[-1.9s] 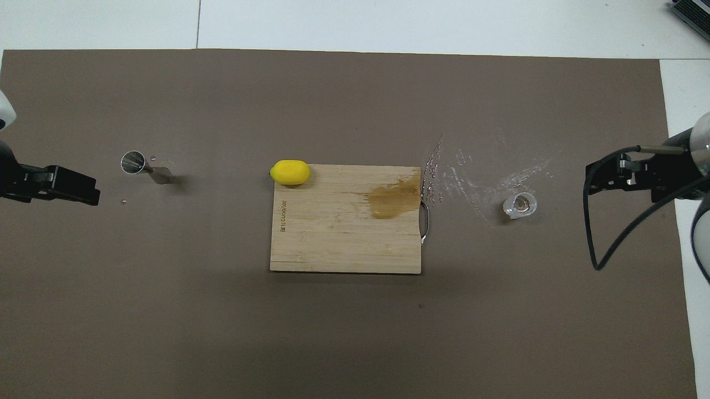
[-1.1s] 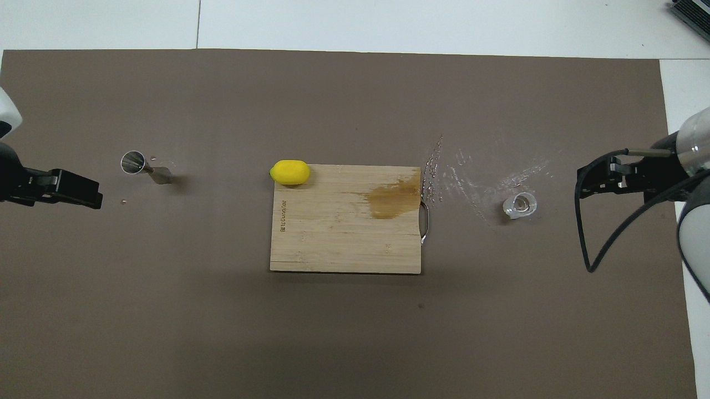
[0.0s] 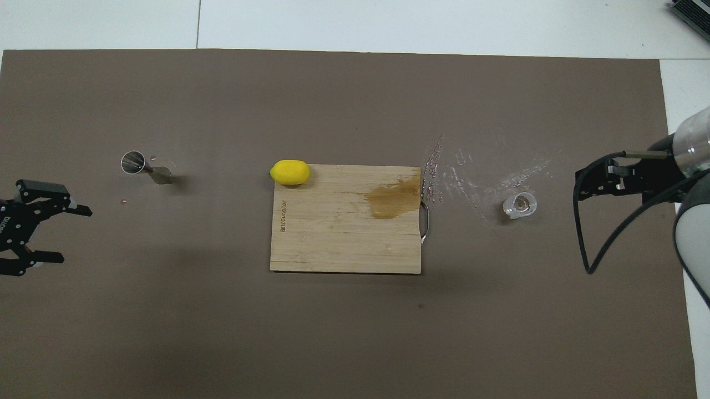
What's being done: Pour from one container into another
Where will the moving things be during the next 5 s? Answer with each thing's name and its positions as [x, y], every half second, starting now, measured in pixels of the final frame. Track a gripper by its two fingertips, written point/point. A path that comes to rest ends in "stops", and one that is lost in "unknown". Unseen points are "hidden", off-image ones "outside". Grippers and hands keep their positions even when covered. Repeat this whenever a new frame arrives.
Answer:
metal jigger: [146, 167] [146, 167] [146, 167] [146, 167] [146, 167] [146, 167] [146, 167] [146, 167] [146, 167] [145, 165] [174, 133]
robot's left gripper: [85, 212]/[59, 255] [84, 186]/[96, 233] [82, 161]/[108, 192] [93, 151]/[118, 176] [113, 148]/[138, 174] [109, 147]/[136, 172] [116, 146]/[143, 170] [119, 147]/[143, 169] [123, 148]/[144, 167] [128, 149]/[142, 162] [154, 114]/[168, 131]

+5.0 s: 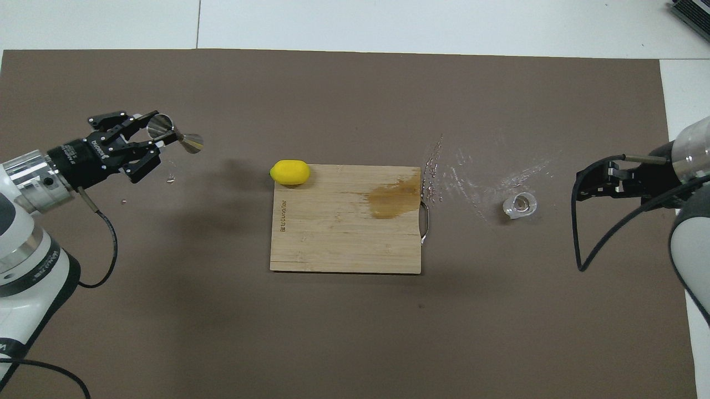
metal jigger: [174, 133] [287, 157] [352, 188] [376, 198] [392, 206] stops
robot's left gripper: [154, 114]/[168, 131] [281, 137]/[293, 159] [351, 172]/[362, 194] [386, 184]/[395, 206] [395, 191]/[403, 214] [397, 195]/[405, 217] [395, 194]/[404, 217] [394, 192]/[409, 234] [396, 192]/[411, 234] [406, 196]/[419, 239] [409, 193]/[423, 240]
robot's right gripper: [642, 203]/[581, 194] [641, 200]/[581, 187] [617, 218]/[569, 182] [582, 232]/[558, 187] [569, 226]/[554, 185] [549, 223]/[537, 186] [535, 223]/[524, 187] [526, 223]/[515, 188] [520, 226]/[508, 191] [511, 218]/[504, 194] [510, 213]/[505, 193]

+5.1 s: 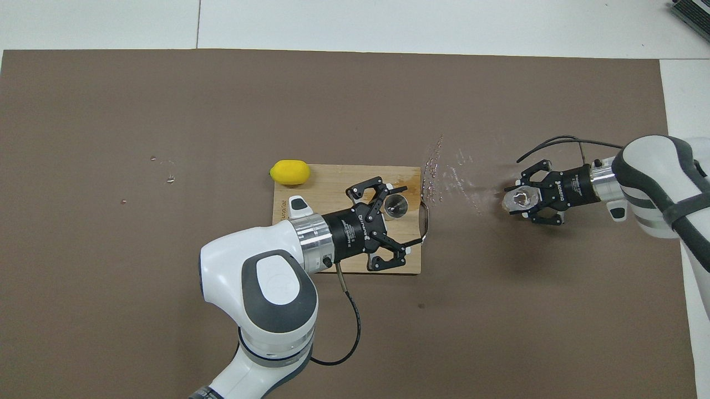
small clear glass cup: [520, 199] [499, 188] [458, 184] [437, 184] [429, 187] [421, 190] [421, 191] [416, 195] stops
robot's left gripper: [406, 188]/[421, 236] [319, 134]/[321, 184] [225, 84]/[218, 134] [159, 68]/[135, 114] [142, 125]/[92, 140] [114, 173]/[57, 171] [79, 181]/[17, 178] [85, 182]/[23, 178] stops
robot's right gripper: [510, 212]/[506, 191] [486, 202]/[482, 180] [444, 199]/[441, 177] [429, 199]/[427, 176] [421, 201]/[418, 178] [417, 204]/[414, 182] stops

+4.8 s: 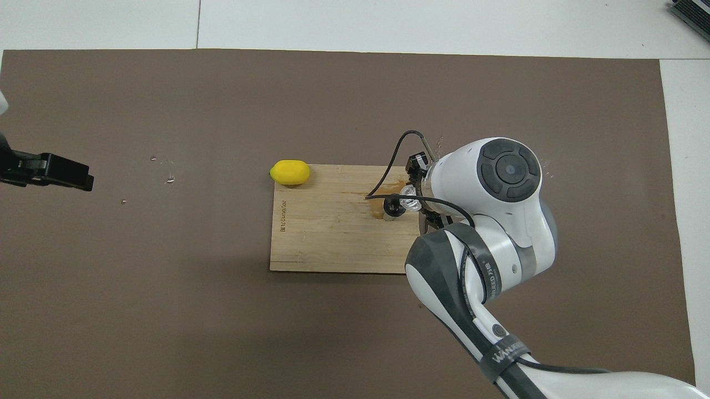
small clear glass cup: [412, 198] [416, 196] [409, 199] [410, 197] [405, 201] [440, 178] [482, 193] [518, 205] stops
robot's right gripper: [420, 205]/[412, 183] [427, 202]/[417, 181] [422, 204]/[410, 183] [421, 205]/[411, 183] [411, 208]/[405, 185] [435, 194]/[434, 171] [486, 208]/[486, 187] [505, 215]/[504, 194] [515, 216]/[513, 177] [540, 225]/[525, 187] [556, 216]/[517, 199]

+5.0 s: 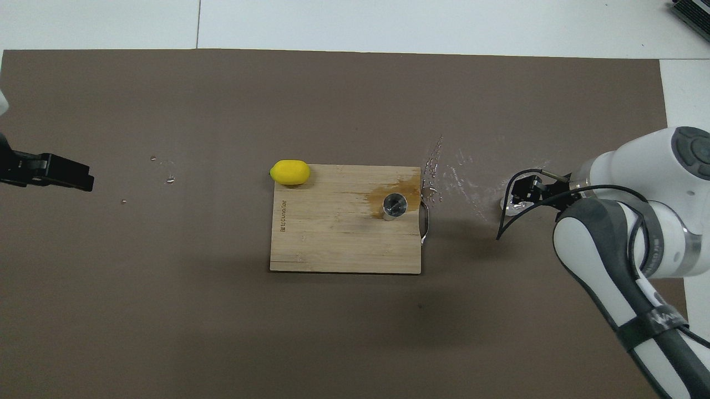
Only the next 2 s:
robot's right gripper: [556, 216]/[517, 199] [658, 184]/[602, 175] [681, 185]/[620, 176] [674, 198]/[613, 189] [671, 197]/[611, 188]

